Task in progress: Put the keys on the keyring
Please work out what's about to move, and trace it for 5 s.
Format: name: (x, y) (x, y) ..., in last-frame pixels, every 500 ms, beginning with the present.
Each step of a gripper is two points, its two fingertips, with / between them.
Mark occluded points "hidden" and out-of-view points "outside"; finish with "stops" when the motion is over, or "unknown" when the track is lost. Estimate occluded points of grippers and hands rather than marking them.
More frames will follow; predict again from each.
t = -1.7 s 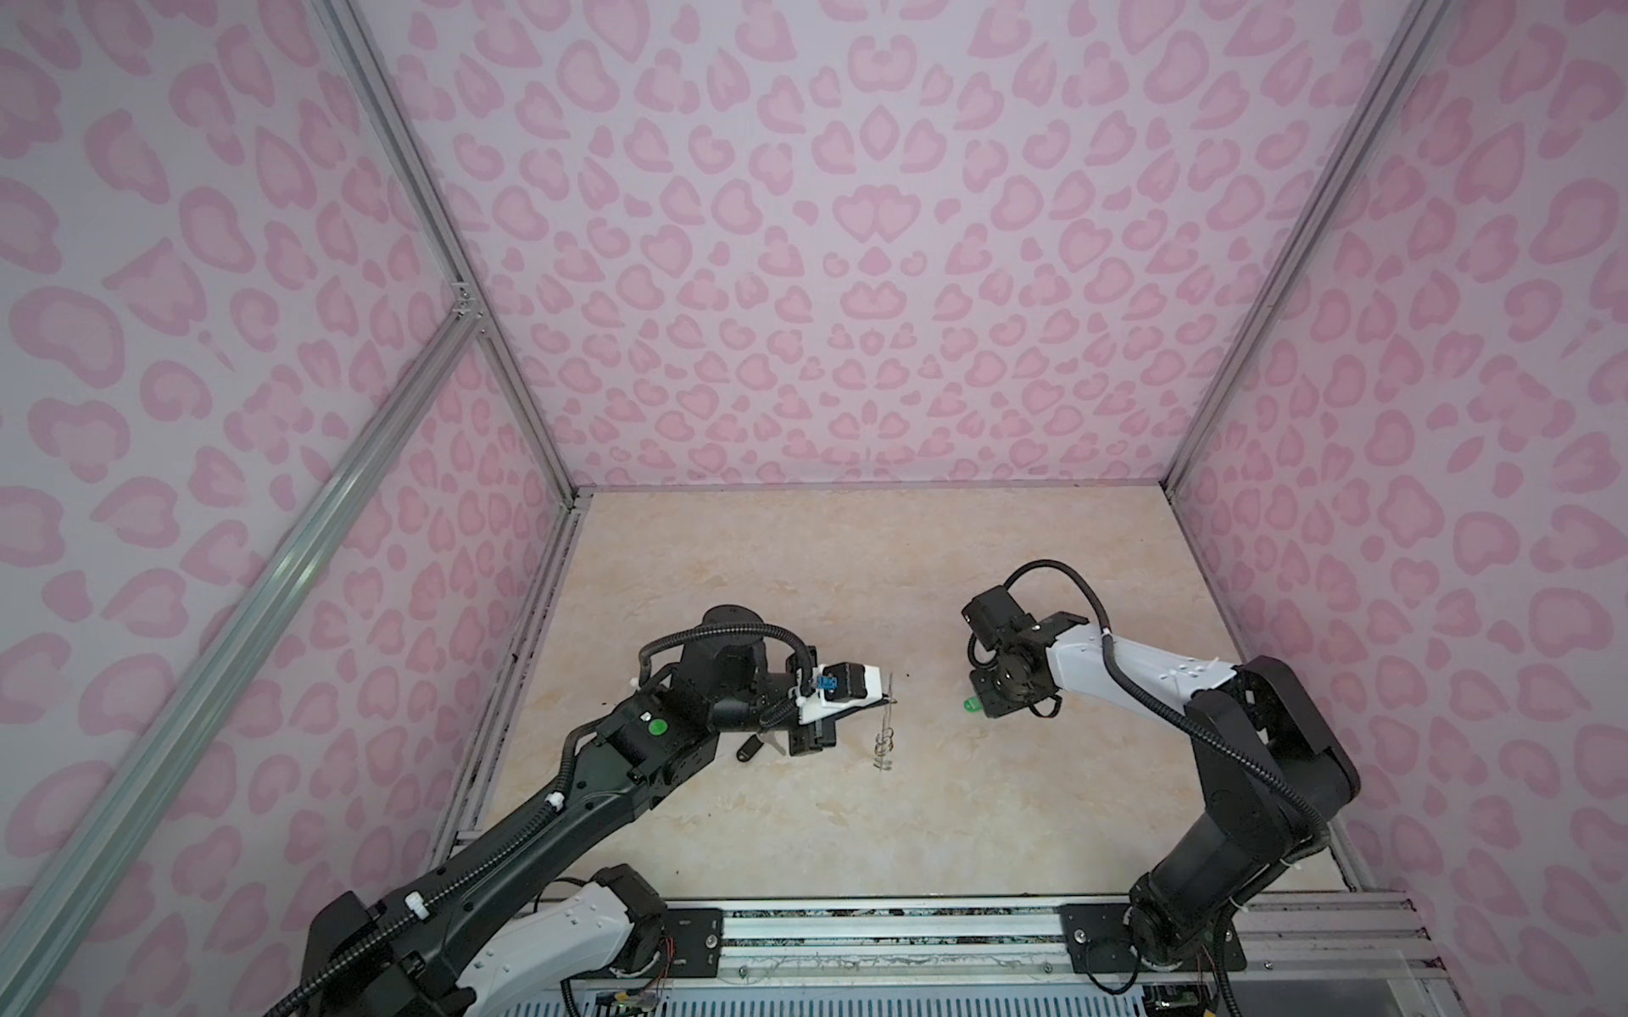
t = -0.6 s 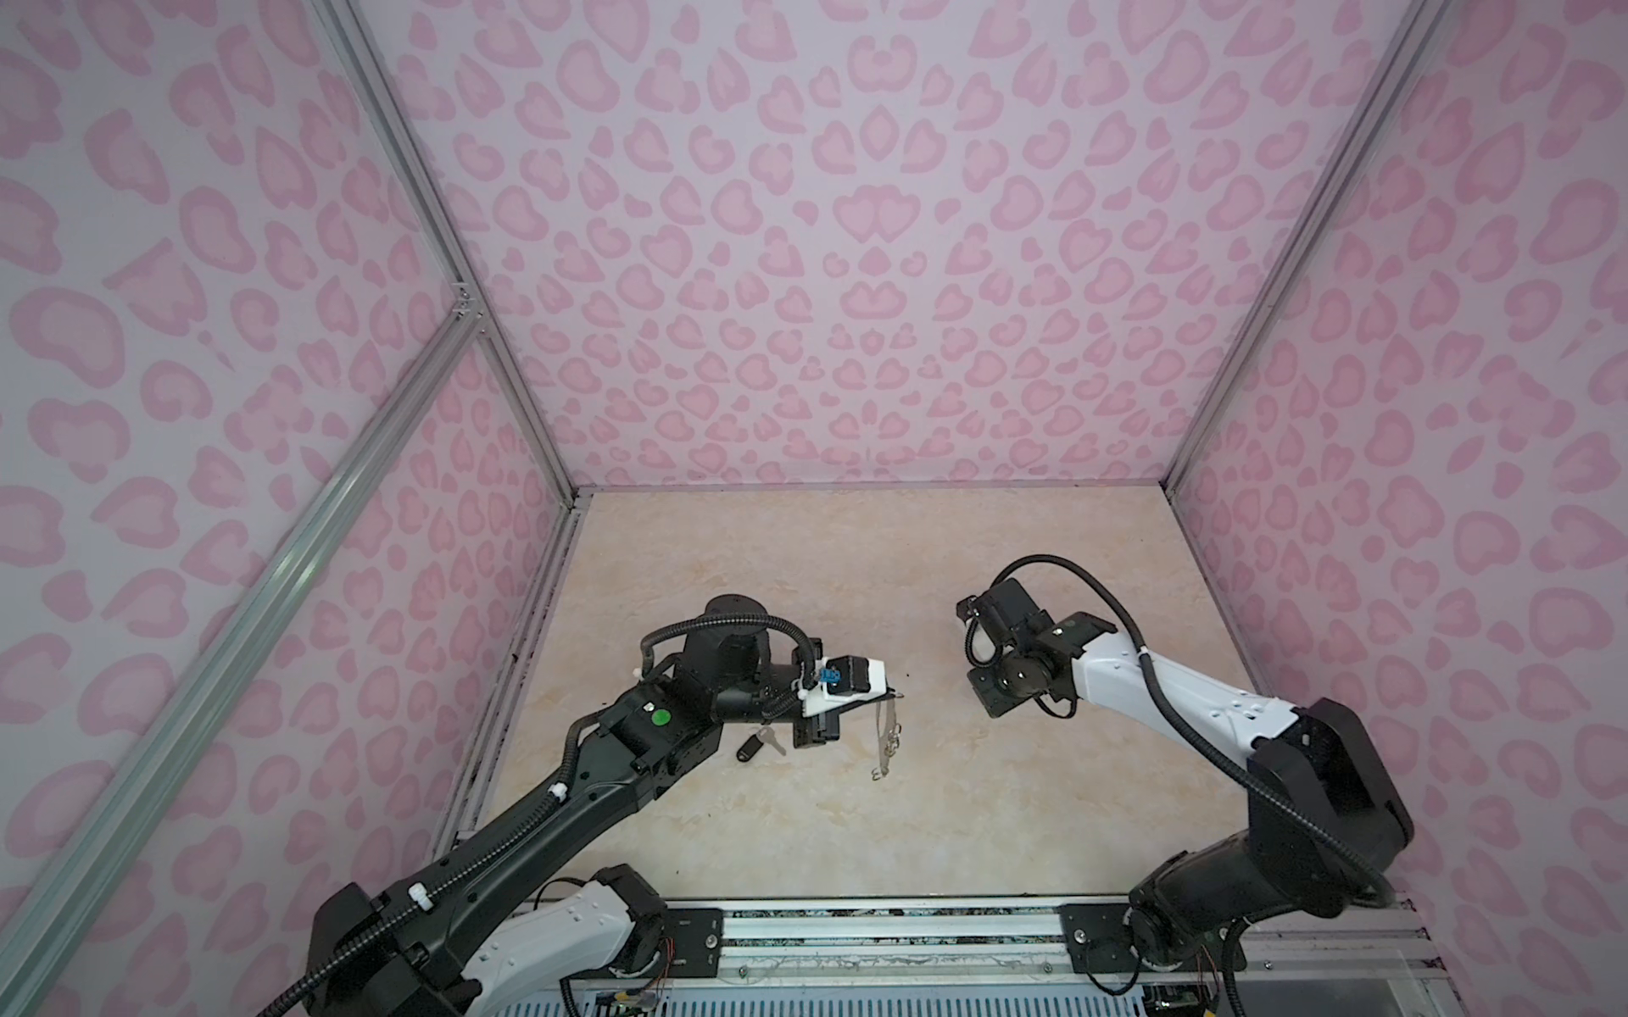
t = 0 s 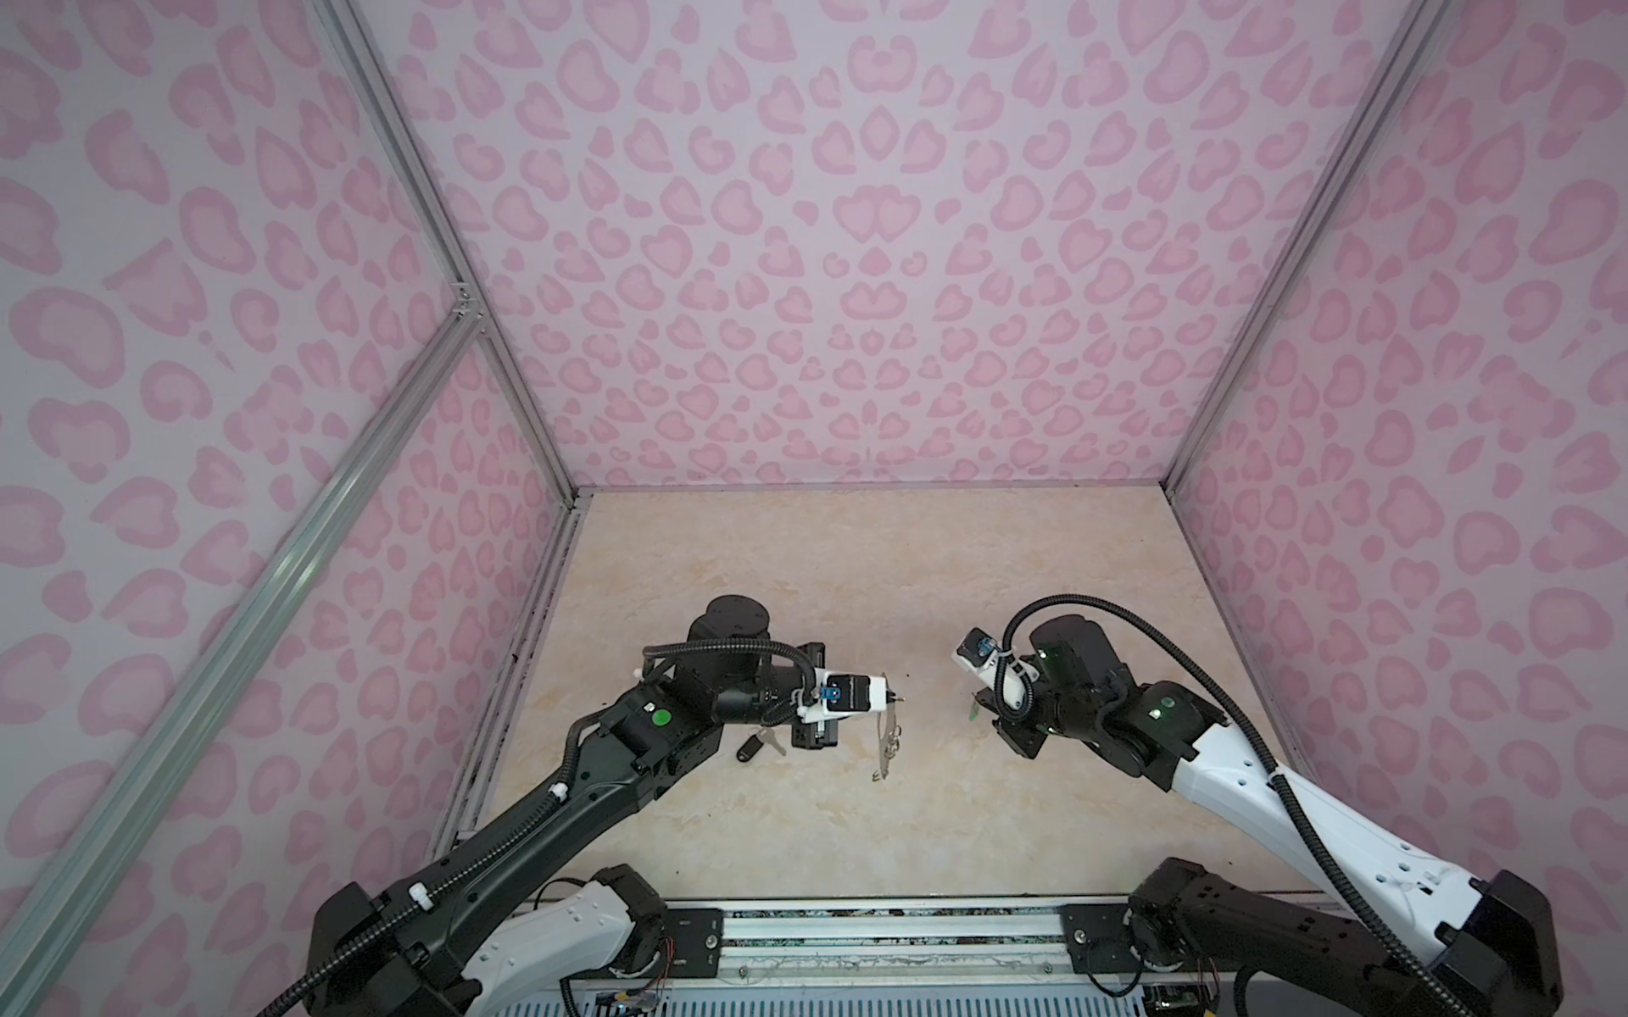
key with green tag: (974, 709) hidden (949, 745) stops
robot's right gripper: (979, 699)/(980, 698) (961, 710)/(962, 709) (956, 722)/(957, 722) (949, 720)/(950, 719) stops

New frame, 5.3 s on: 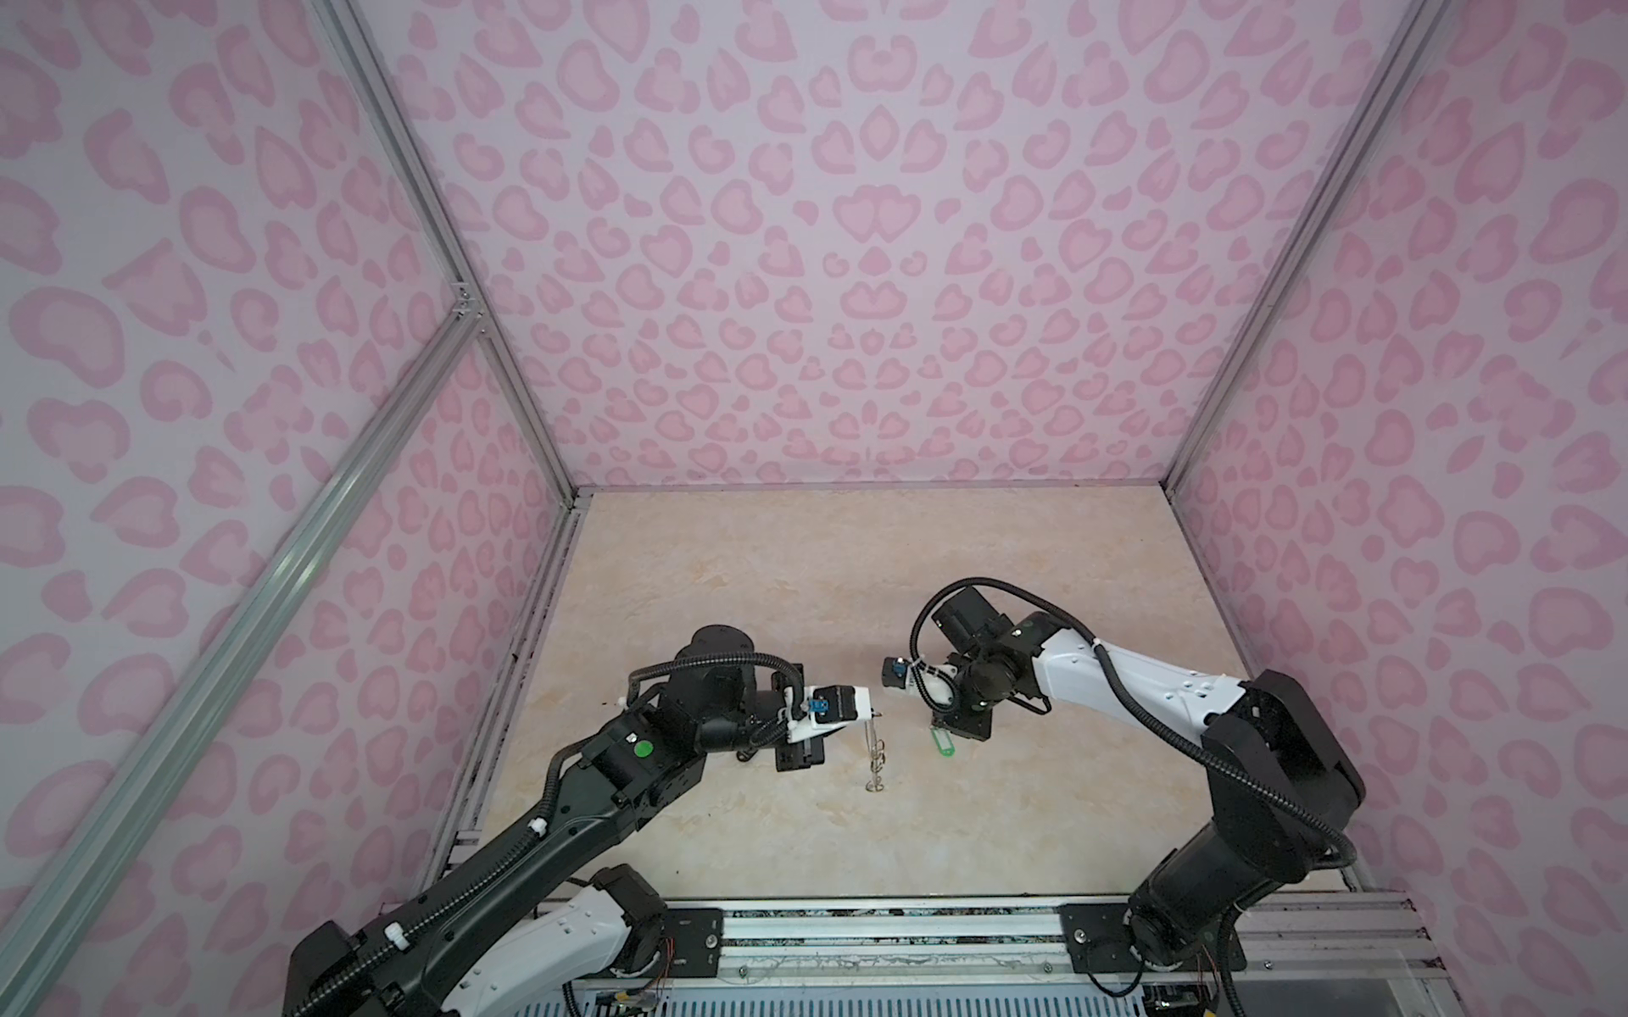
key with green tag: (944, 740) (944, 740) (944, 740) (944, 740) (943, 739) (940, 726) (928, 704) (923, 709) stops
robot's left gripper: (870, 712)/(870, 713) (870, 712)/(870, 713) (871, 713)/(871, 713) (871, 713)/(871, 714) (871, 713)/(871, 714) (871, 714)/(871, 714) (875, 718)/(875, 719) (883, 714)/(883, 715) (891, 712)/(891, 713) stops

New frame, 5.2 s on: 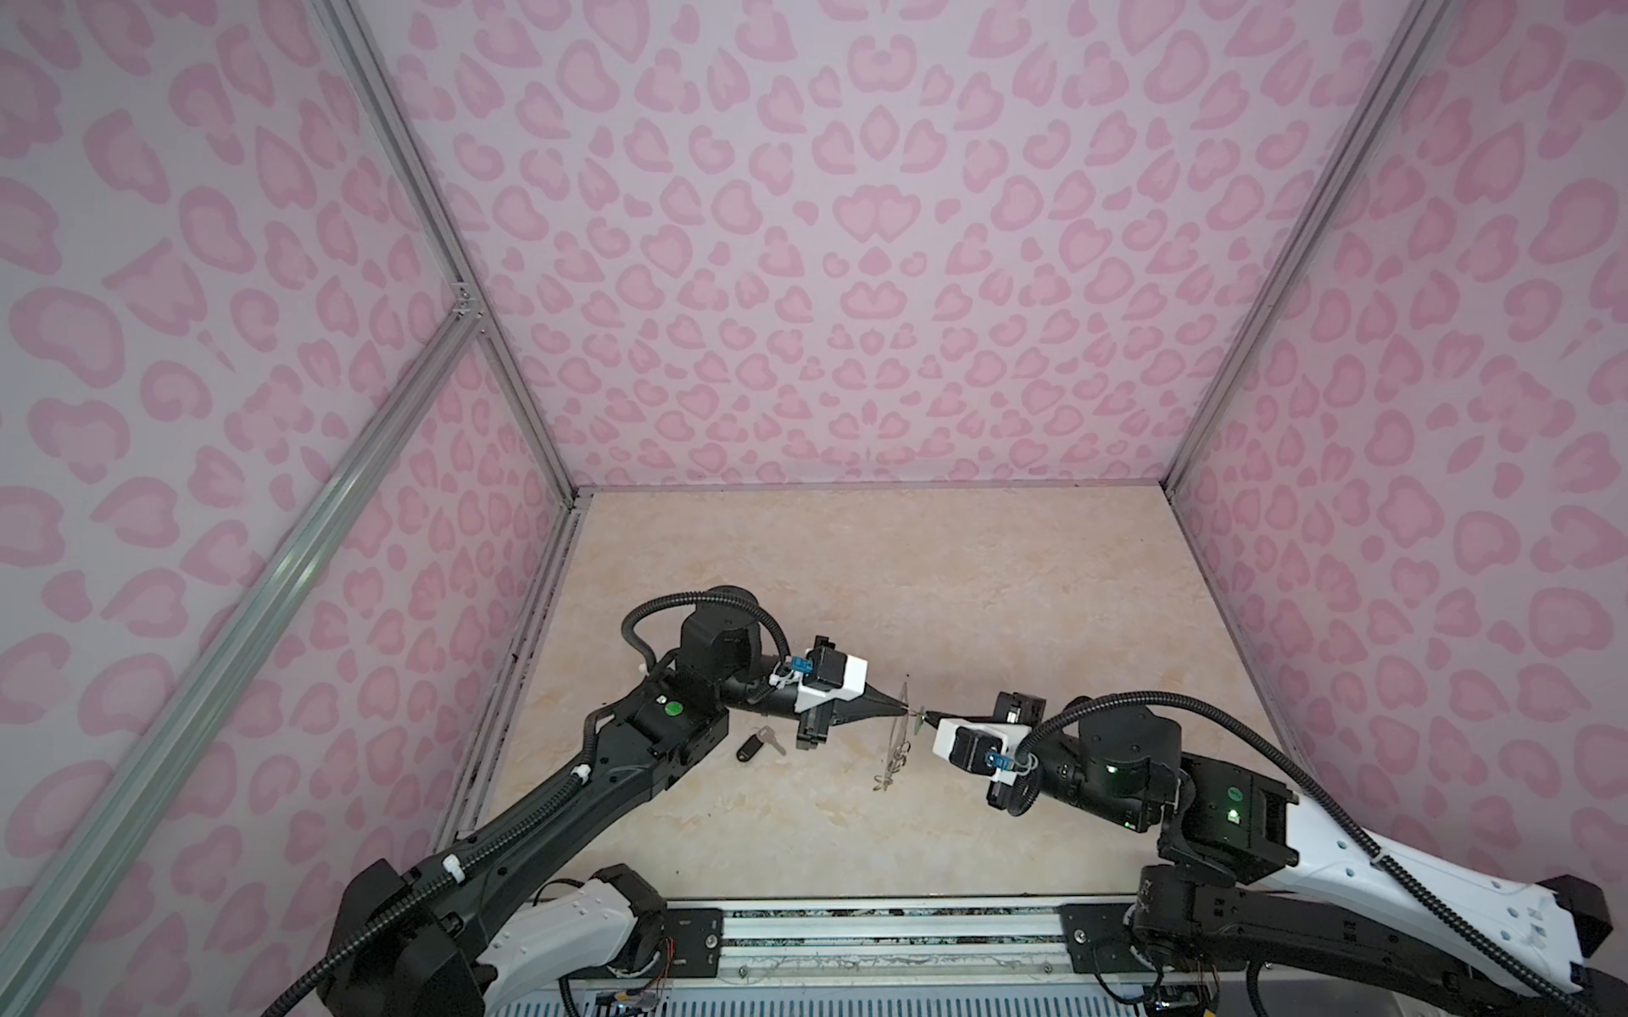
robot's right gripper: (929, 716)/(929, 715) (935, 710)/(936, 709) (933, 710)/(933, 709) (928, 717)/(928, 717) (928, 720)/(928, 719) (926, 718)/(926, 718) (926, 718)/(926, 717) (931, 716)/(931, 715) (948, 711)/(958, 688) (928, 706)/(935, 689) (920, 697)/(925, 684)

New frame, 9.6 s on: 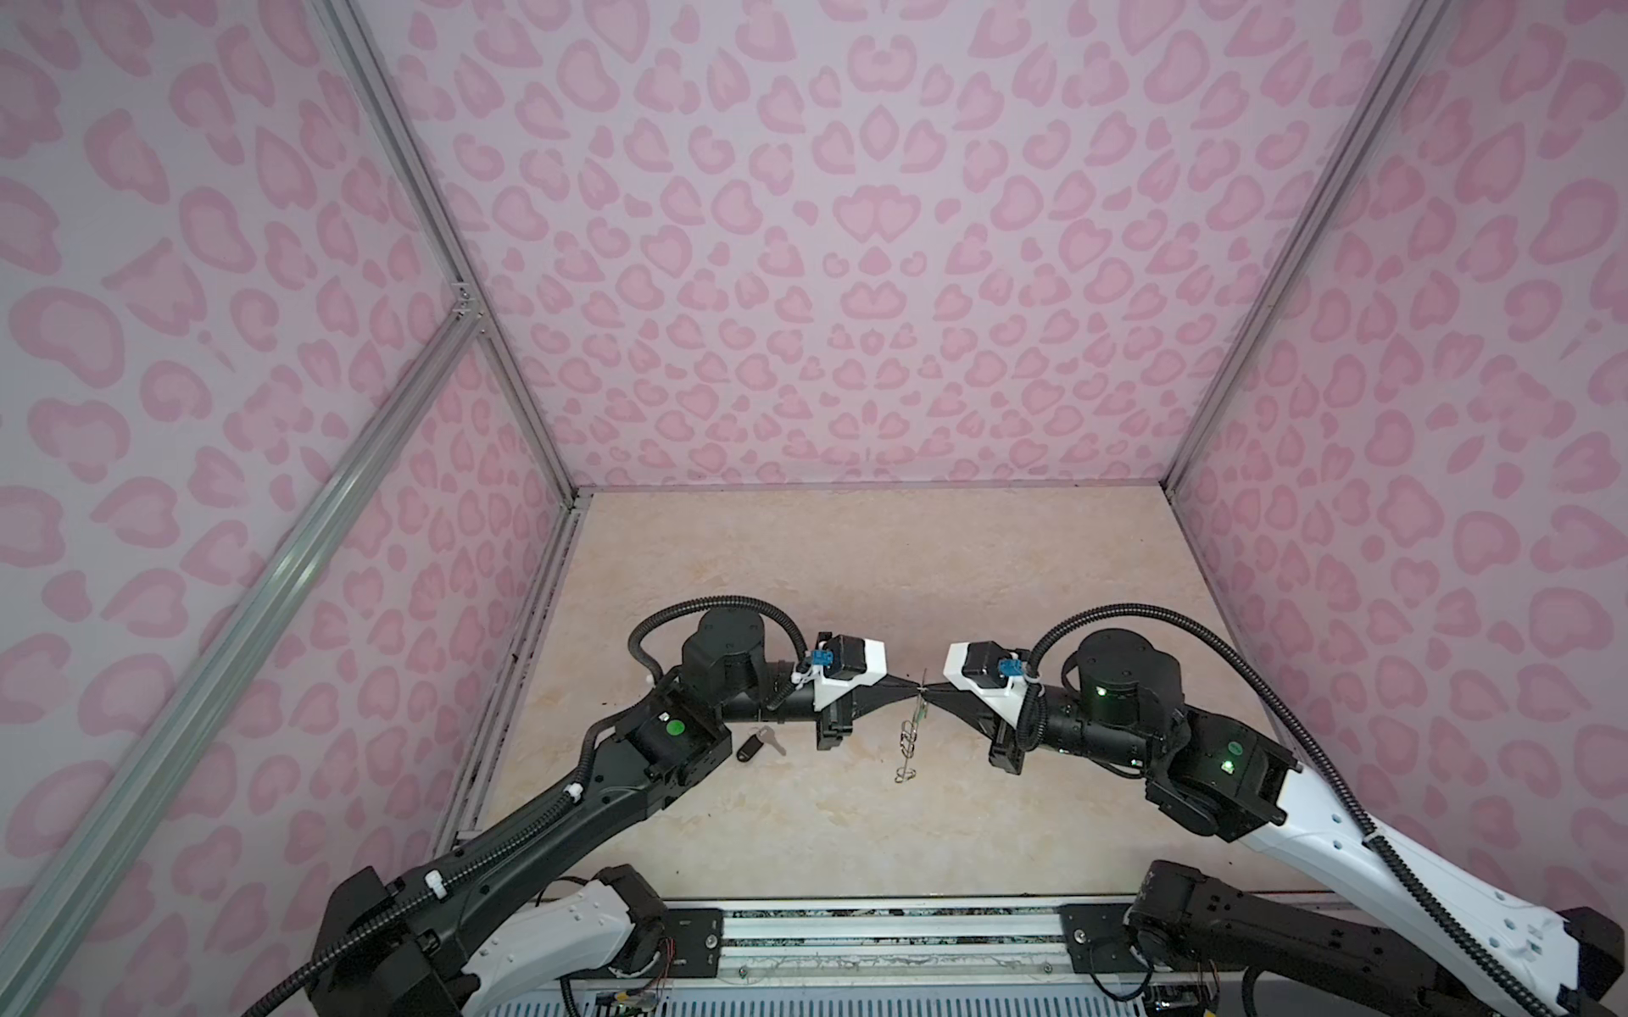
robot's left gripper: (917, 687)/(918, 692) (914, 670)/(917, 691) (920, 678)/(922, 693) (924, 691)/(924, 692) (904, 664)/(904, 665) (914, 665)/(914, 666) (915, 672)/(915, 672) (915, 680)/(915, 681) (908, 649)/(911, 677) (911, 674)/(911, 695) (917, 683)/(916, 698)

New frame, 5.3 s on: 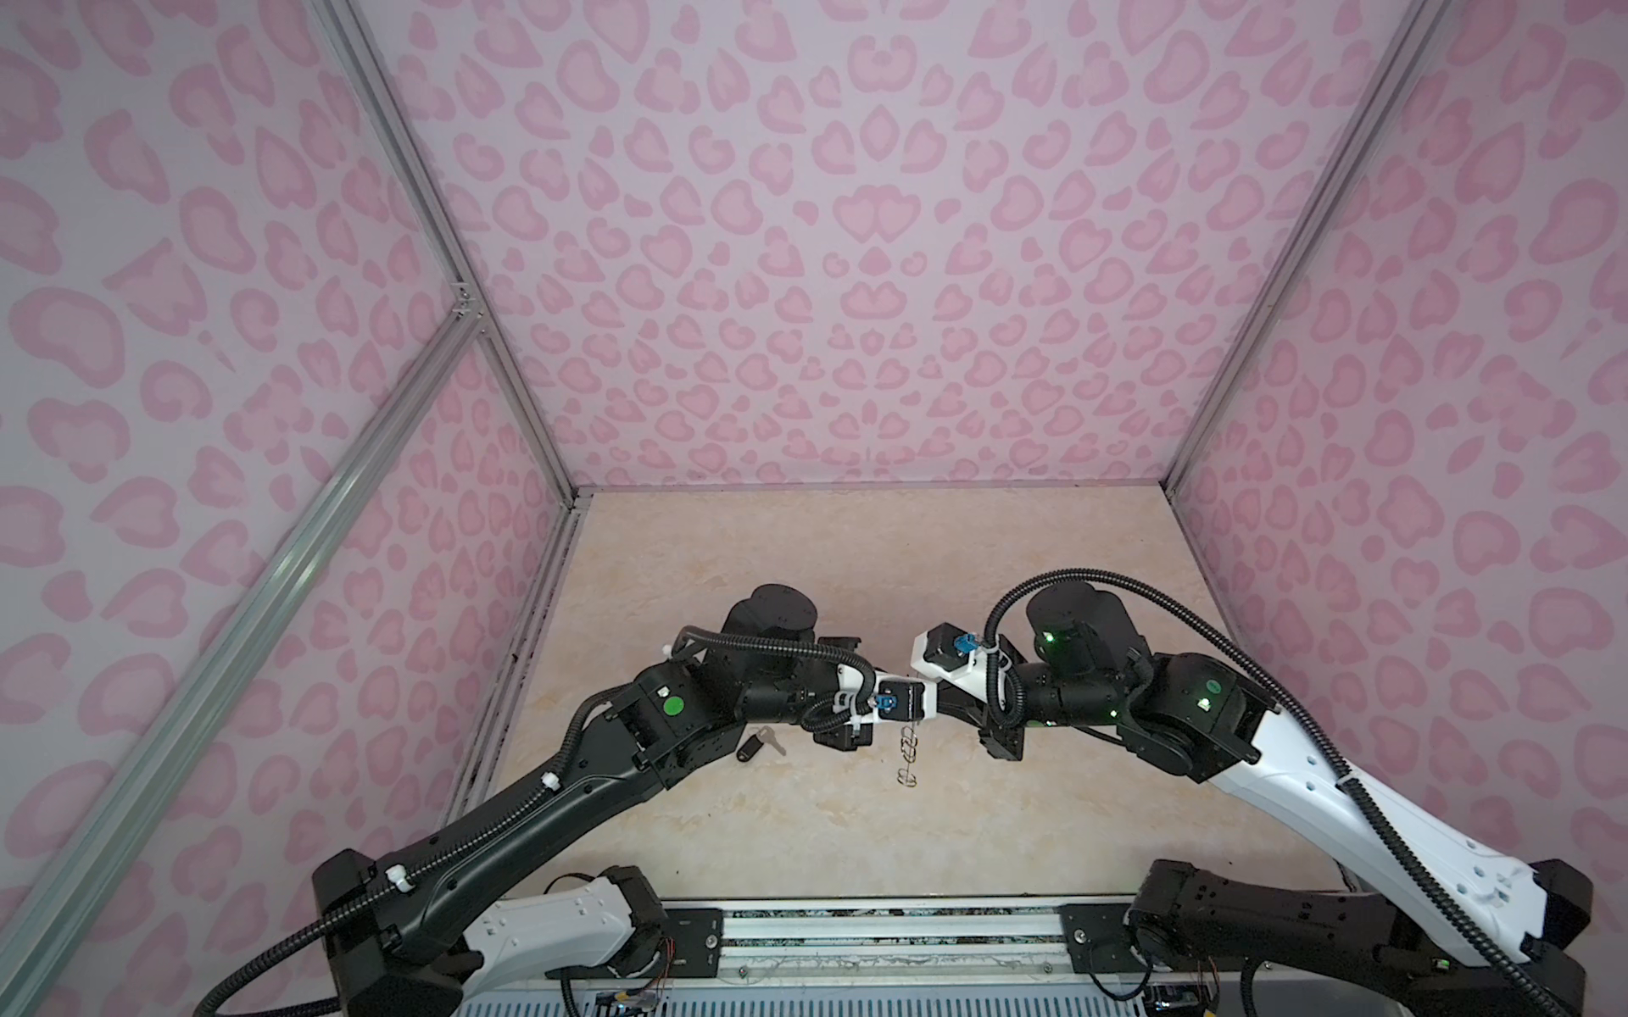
metal keyring holder with rings: (911, 730) (909, 721) (913, 702) (913, 686) (916, 687) (919, 690) (914, 692) (921, 688) (915, 688) (910, 696) (904, 708)
robot's left gripper: (917, 690)/(917, 693) (914, 682)/(914, 682) (921, 656)/(921, 656) (923, 645)/(923, 646) (926, 645)/(926, 645) (929, 646)/(929, 646) (931, 649)/(931, 649) (929, 648)/(929, 649) (927, 651)/(927, 651) (921, 656)/(921, 657) (911, 669)/(911, 670)
robot's right gripper: (920, 701)/(920, 701) (938, 708)/(944, 684) (932, 681)/(940, 660) (926, 680)/(936, 657) (920, 690)/(930, 663) (932, 683)/(939, 662) (924, 680)/(930, 656) (929, 682)/(930, 681) (917, 683)/(917, 682) (928, 675)/(928, 674) (937, 676)/(937, 675)

